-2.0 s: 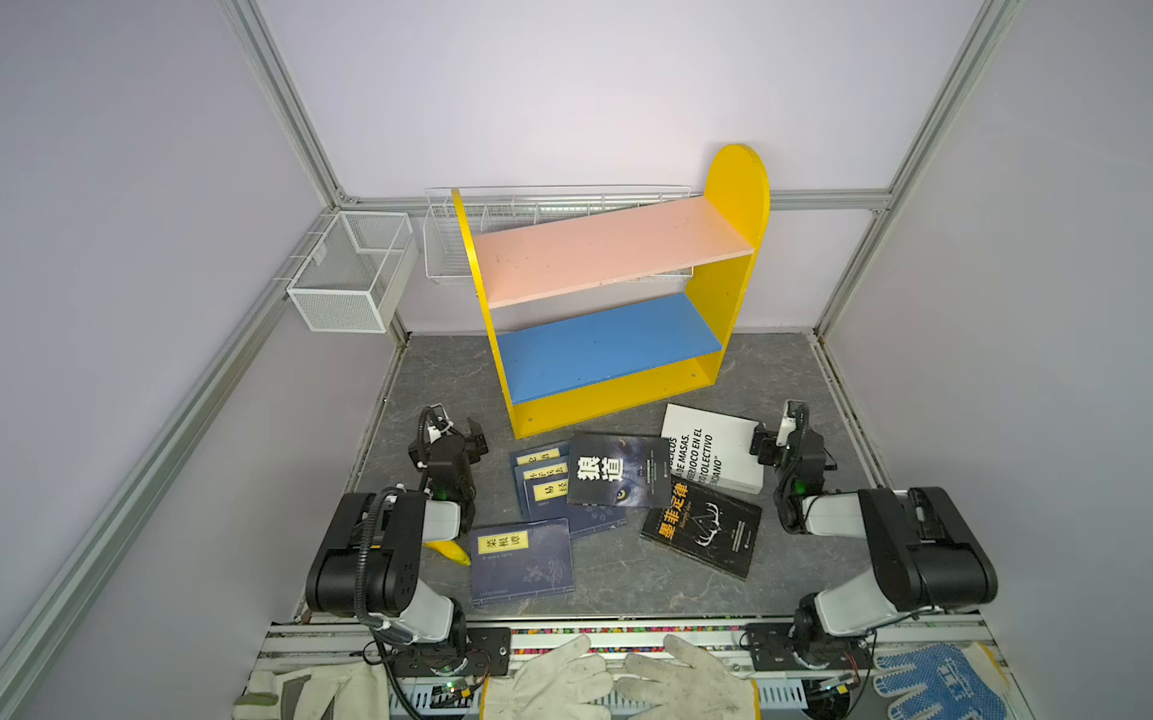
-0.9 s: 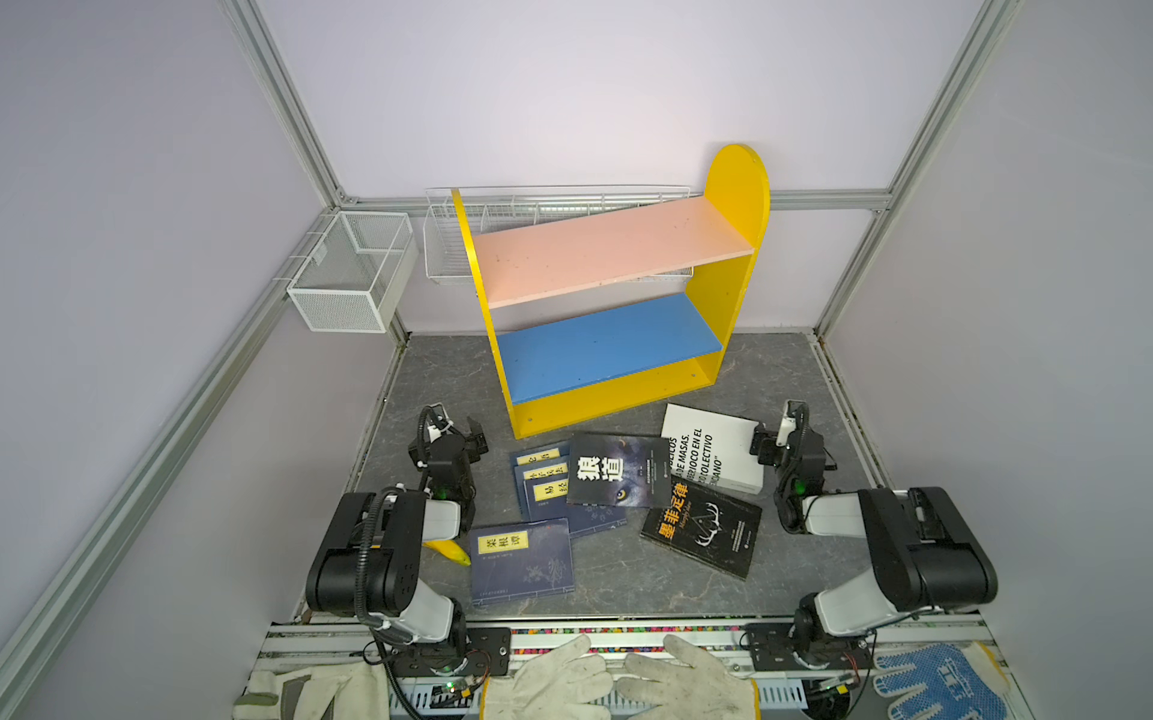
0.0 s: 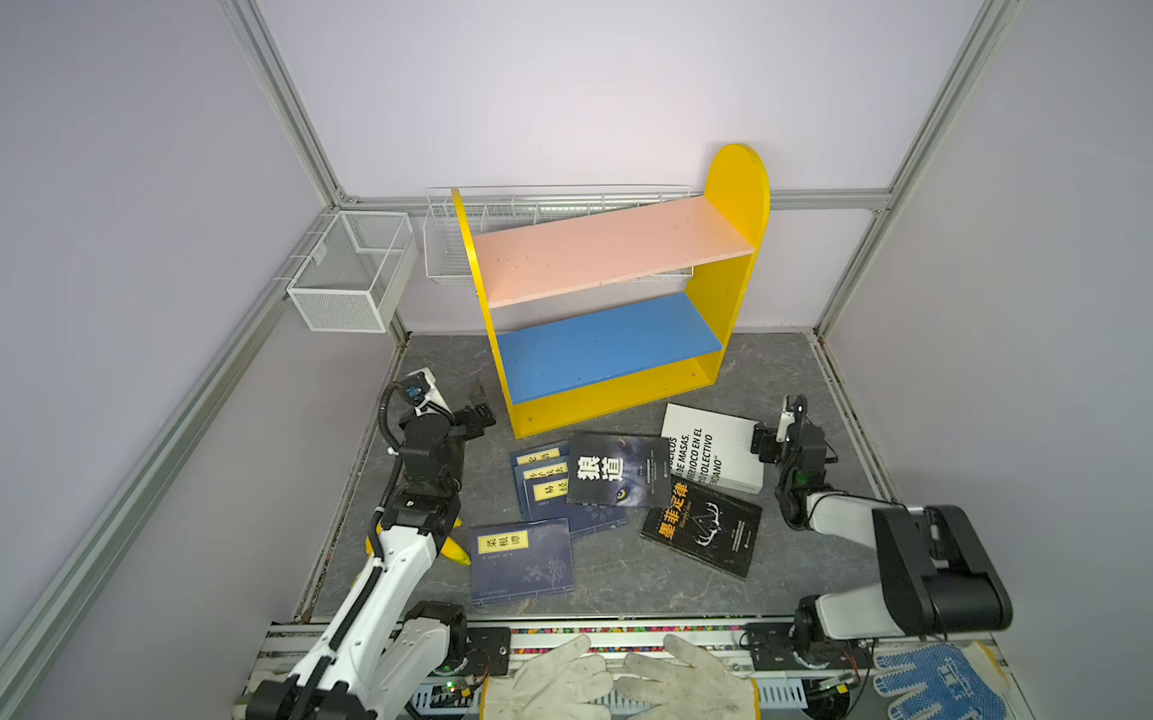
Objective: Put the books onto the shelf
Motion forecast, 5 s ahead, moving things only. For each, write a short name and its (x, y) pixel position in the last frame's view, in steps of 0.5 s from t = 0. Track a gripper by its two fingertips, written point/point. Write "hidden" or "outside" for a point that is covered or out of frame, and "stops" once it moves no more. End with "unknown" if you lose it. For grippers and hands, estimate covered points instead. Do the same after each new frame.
dark wolf-eye book: (618, 470) (618, 470) (618, 470) (618, 470) (618, 470) (616, 470) (609, 459) (609, 454) (636, 438) (621, 443) (576, 470)
robot's left gripper: (427, 398)/(477, 382) (499, 435)/(534, 417) (562, 459)/(592, 445) (560, 456)/(601, 449) (568, 470)/(606, 465) (581, 467)/(614, 460) (582, 461)/(614, 453) (558, 450)/(592, 439) (555, 461)/(589, 450) (537, 450)/(569, 435) (506, 441)/(539, 425)
robot's right gripper: (762, 423)/(803, 428) (713, 408)/(750, 414) (657, 465)/(691, 471) (656, 477)/(690, 487) (641, 477)/(675, 486) (634, 472)/(656, 480) (642, 458)/(647, 460) (648, 452)/(651, 455) (671, 435)/(675, 438) (664, 435)/(667, 437) (606, 463)/(608, 464)

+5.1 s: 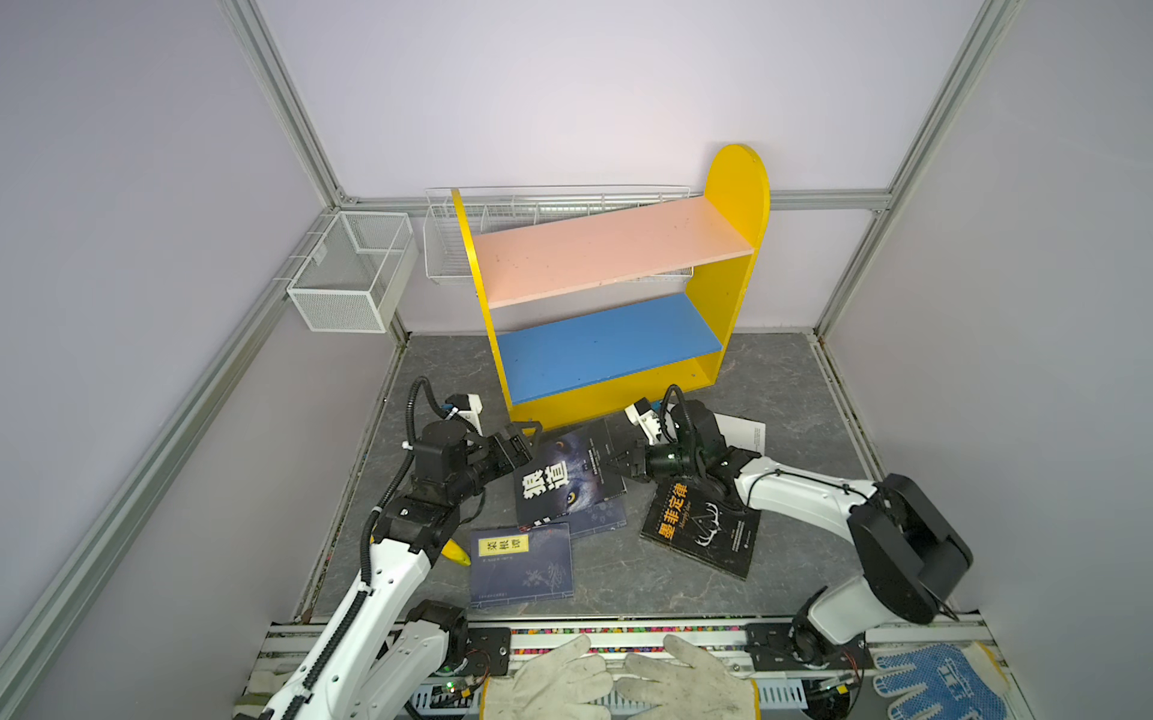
white book with black lettering: (712, 448) (712, 448) (712, 448) (712, 448) (712, 448) (712, 448) (713, 448) (715, 447) (715, 444) (708, 414) (688, 370)
robot's left gripper: (506, 442)/(539, 426) (506, 449)/(538, 433) (507, 453)/(540, 437) (538, 460)/(573, 450) (619, 449)/(652, 449) (649, 447)/(677, 447) (665, 443)/(686, 441) (664, 448)/(686, 447) (671, 445)/(684, 443) (674, 426)/(676, 426) (652, 377)/(654, 376)
robot's right gripper: (601, 464)/(603, 465) (593, 461)/(596, 462) (596, 463)/(608, 466) (644, 426)/(670, 430) (738, 431)/(770, 446) (741, 456)/(769, 473) (733, 453)/(756, 467) (747, 452)/(777, 468) (734, 461)/(758, 477) (732, 451)/(753, 466) (717, 390)/(736, 402)

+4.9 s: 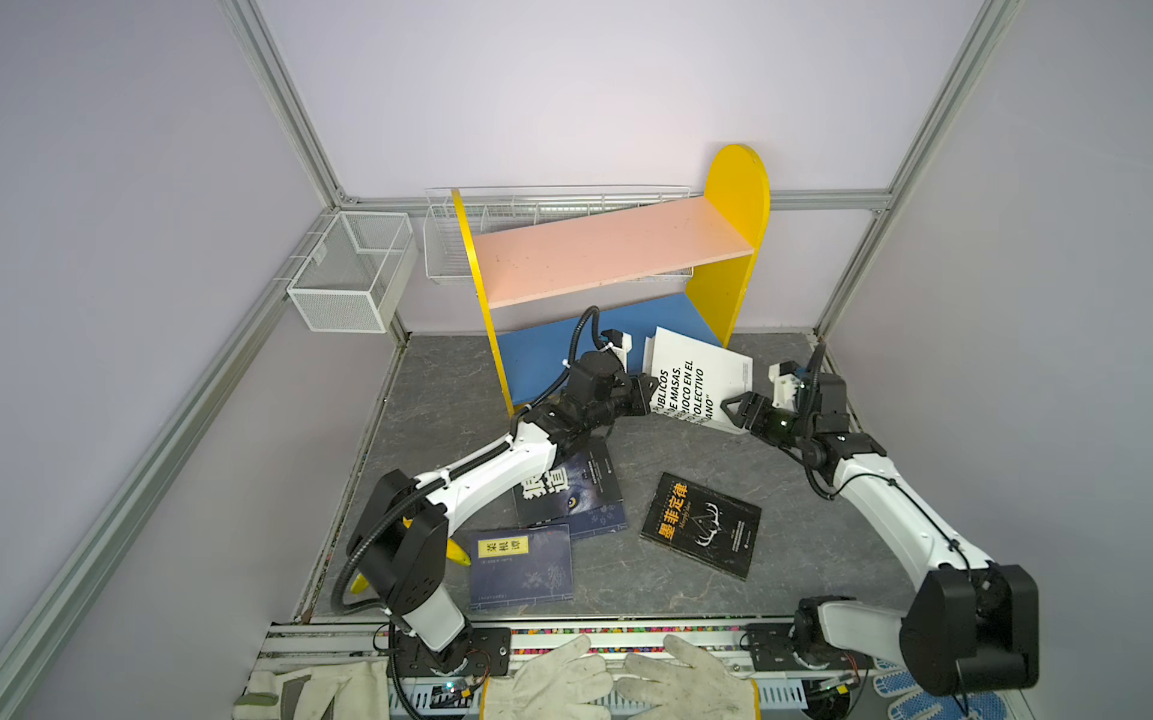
white book with black lettering: (699, 380) (642, 350) (596, 354) (577, 362) (565, 362) (558, 360) stops
robot's left gripper: (659, 386)/(661, 385) (601, 363)/(604, 363) (554, 378)/(567, 373) (519, 386)/(552, 376) (488, 415)/(535, 410) (492, 410)/(535, 405) (480, 404)/(518, 395) (474, 402)/(516, 393) (482, 433)/(522, 421) (496, 491)/(531, 472) (511, 498)/(543, 479)
robot's right gripper: (721, 405)/(741, 417) (665, 357)/(683, 367) (628, 337)/(643, 347) (611, 343)/(626, 353) (596, 343)/(611, 353) (590, 342)/(603, 352) (586, 340)/(597, 348) (584, 339)/(598, 347) (605, 332)/(634, 336) (632, 434)/(662, 438) (606, 469)/(631, 474)

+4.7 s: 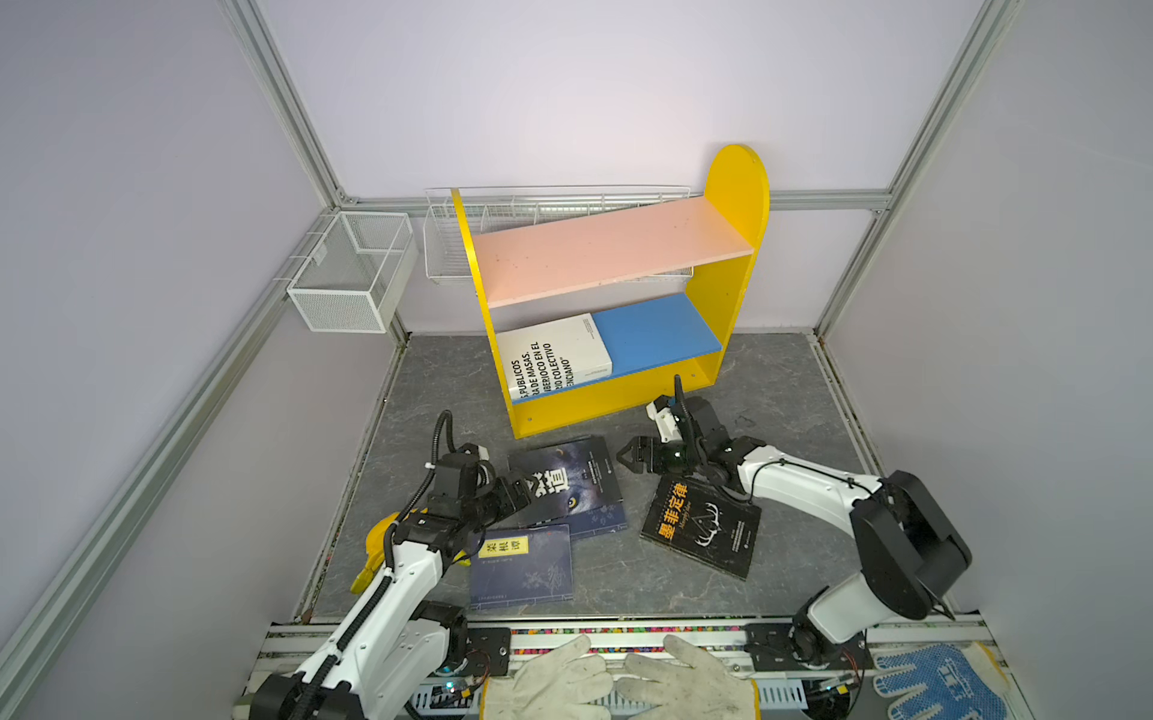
dark wolf-eye book: (566, 479) (573, 478) (580, 477) (587, 465) (607, 446) (629, 421) (638, 405) (641, 391) (637, 379) (624, 384) (612, 389)
robot's left gripper: (503, 502)/(536, 482) (517, 492)/(547, 474) (530, 477)/(560, 461) (536, 473)/(567, 457) (542, 444)/(576, 430) (568, 439)/(594, 429) (595, 422)/(603, 418) (585, 425)/(602, 420) (597, 408)/(603, 406) (583, 389)/(587, 388) (568, 390)/(571, 390)
robot's right gripper: (618, 457)/(646, 460) (605, 474)/(629, 479) (598, 467)/(617, 474) (615, 451)/(622, 454) (639, 434)/(643, 436) (664, 404)/(667, 405) (676, 384)/(677, 386) (685, 375)/(685, 377) (682, 363)/(681, 364) (673, 367)/(672, 369) (658, 366)/(657, 372)

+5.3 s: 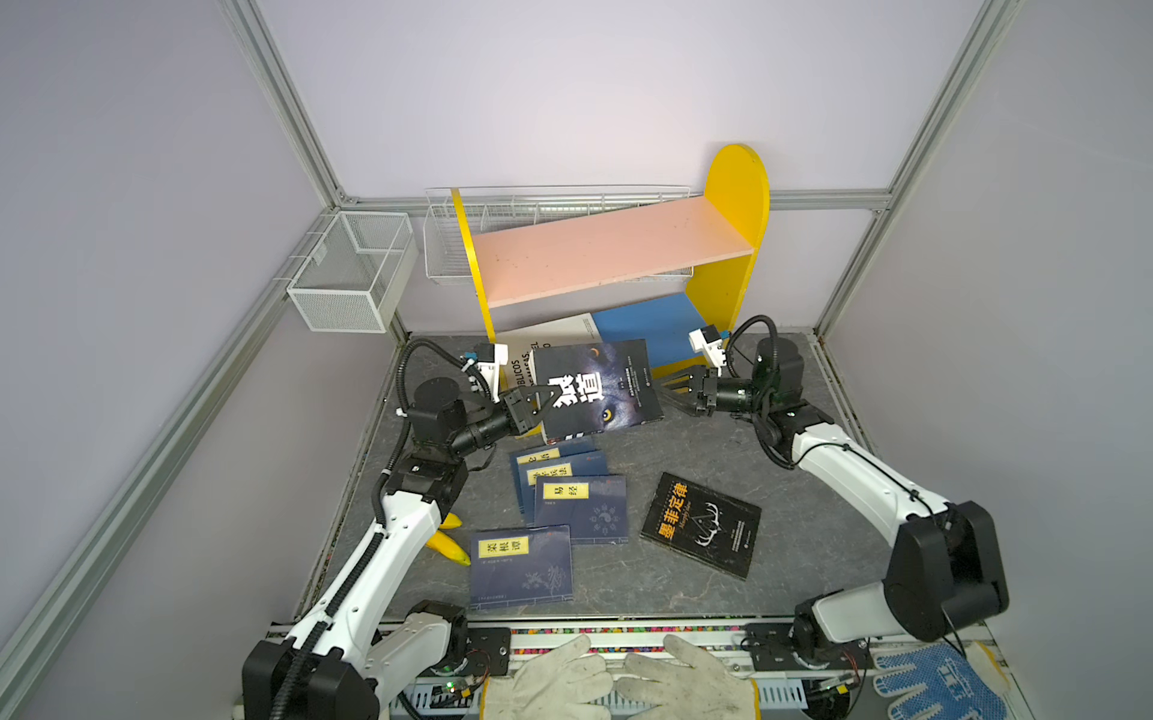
dark wolf-eye book: (596, 389) (588, 387) (585, 385) (588, 375) (576, 378) (563, 349) (566, 340) (553, 341) stops
robot's left gripper: (557, 391)/(560, 390) (552, 393)/(555, 392) (549, 389)/(552, 389) (551, 380)/(553, 379) (541, 386)/(548, 384) (510, 366)/(530, 358) (496, 367)/(526, 358) (479, 386)/(516, 374) (482, 390)/(519, 376) stops
robot's right gripper: (652, 383)/(654, 392) (643, 401)/(647, 408) (643, 411)/(649, 418) (635, 402)/(635, 404) (624, 395)/(625, 397) (606, 358)/(607, 360) (603, 348)/(604, 350) (589, 347)/(591, 350) stops

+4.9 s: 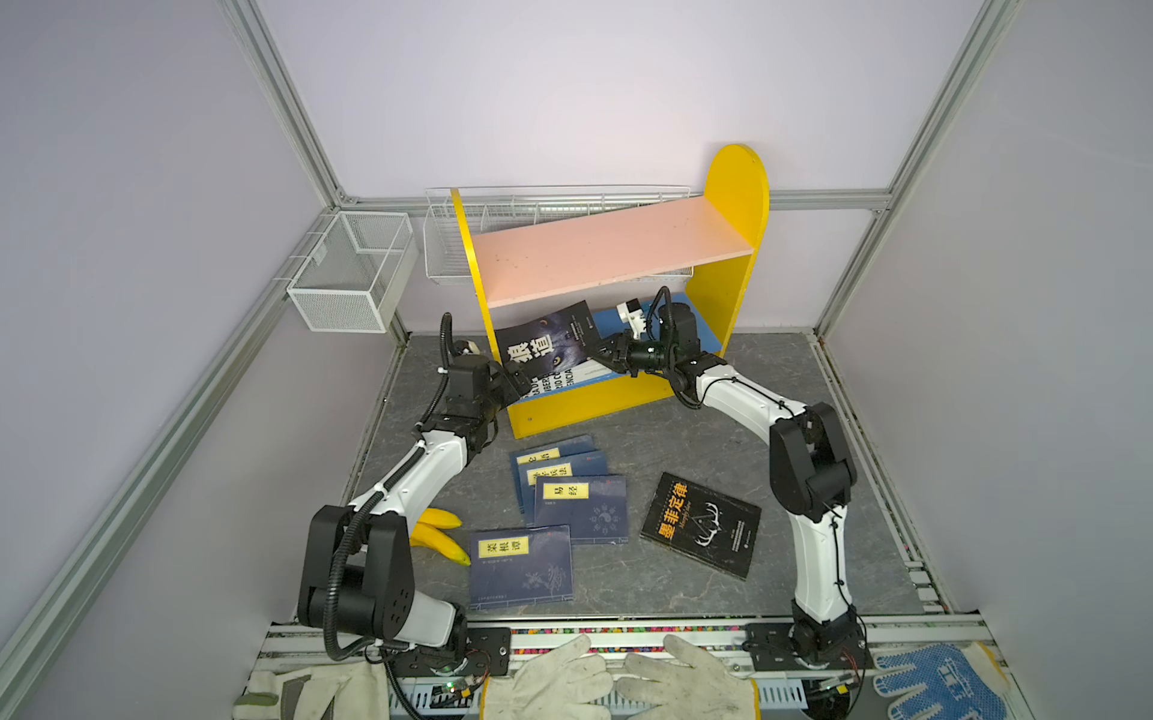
black book with antlers and orange title: (701, 524) (701, 524) (701, 524) (701, 524) (701, 524) (701, 524) (700, 523) (697, 518) (696, 515) (696, 513) (690, 490)
robot's left gripper: (489, 388)/(524, 369) (488, 389)/(522, 368) (488, 390)/(522, 369) (485, 386)/(523, 366) (497, 397)/(539, 390) (599, 467)/(637, 479) (640, 497)/(673, 504) (663, 492)/(689, 497) (670, 483)/(690, 488) (675, 482)/(677, 483) (662, 446)/(664, 446)
robot's right gripper: (585, 350)/(587, 353) (596, 348)/(611, 352) (600, 351)/(608, 352) (592, 351)/(607, 350) (621, 367)/(654, 365) (698, 460)/(739, 472) (727, 512)/(765, 530) (719, 521)/(748, 537) (716, 516)/(743, 532) (715, 514)/(743, 530) (709, 465)/(734, 487)

